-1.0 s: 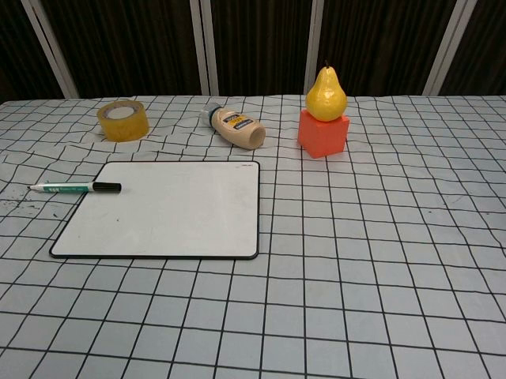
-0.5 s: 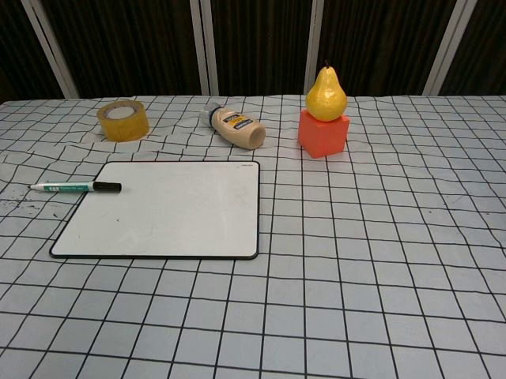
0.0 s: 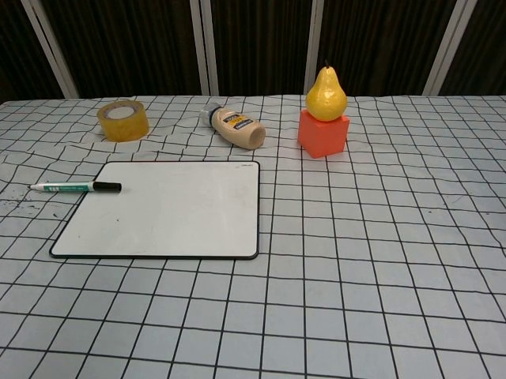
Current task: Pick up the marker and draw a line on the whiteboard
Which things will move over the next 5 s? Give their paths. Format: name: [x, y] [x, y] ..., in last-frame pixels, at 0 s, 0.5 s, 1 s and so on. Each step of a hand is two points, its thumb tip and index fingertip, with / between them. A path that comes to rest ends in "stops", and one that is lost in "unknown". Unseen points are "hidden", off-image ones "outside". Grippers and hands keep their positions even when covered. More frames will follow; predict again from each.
green and white marker with black cap: [76, 187] [76, 187] [76, 187] [76, 187] [76, 186] [74, 188] [120, 152] [189, 151] [211, 165] [202, 175] [164, 152]
robot hand: outside outside [33, 166]/[40, 146] [74, 184]/[80, 168] [78, 193]/[84, 177] [81, 196]/[84, 183] [126, 160]/[126, 144] [193, 158]/[189, 141] [215, 171]/[210, 155] [206, 182]/[202, 166] [168, 158]/[165, 143]

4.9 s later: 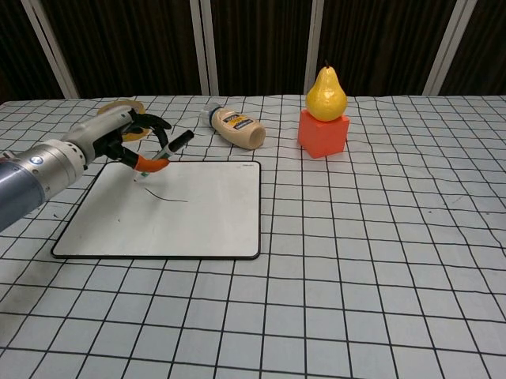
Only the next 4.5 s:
green and white marker with black cap: [164, 156] [163, 125] [220, 152] [240, 161] [228, 176] [185, 196] [133, 142] [66, 148] [48, 171] [62, 198]
robot hand: [168, 162]/[165, 148] [168, 130]/[163, 114] [223, 158]/[219, 143] [244, 167]/[240, 152] [233, 182]/[229, 167] [190, 203]/[187, 187] [136, 153]/[133, 132] [71, 158]/[73, 141] [53, 181]/[54, 164] [48, 191]/[60, 149]

